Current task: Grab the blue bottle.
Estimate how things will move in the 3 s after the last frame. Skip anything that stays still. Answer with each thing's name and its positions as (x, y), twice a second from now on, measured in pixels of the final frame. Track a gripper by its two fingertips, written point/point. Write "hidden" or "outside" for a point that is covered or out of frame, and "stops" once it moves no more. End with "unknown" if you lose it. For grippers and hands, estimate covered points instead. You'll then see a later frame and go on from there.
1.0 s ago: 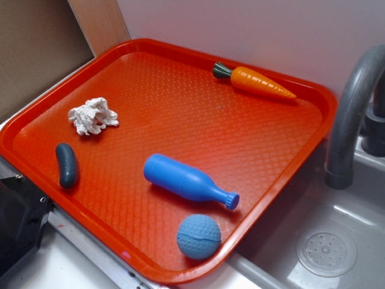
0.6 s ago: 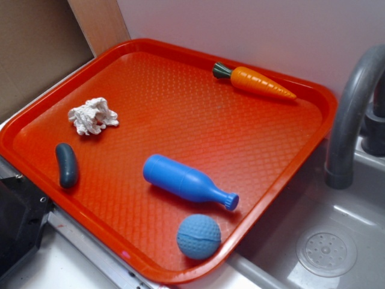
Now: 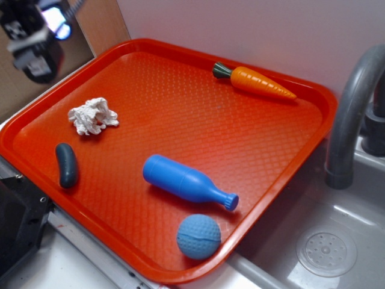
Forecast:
blue plastic bottle: (189, 182) (188, 185) (188, 183) (188, 184) (188, 185) (150, 119) (111, 53)
robot's right gripper: (74, 31)/(66, 60) (136, 73)/(108, 111) (170, 119)/(142, 158) (183, 147)/(158, 188) (190, 163)/(167, 202) (185, 167)/(166, 201) (115, 60)/(120, 91)

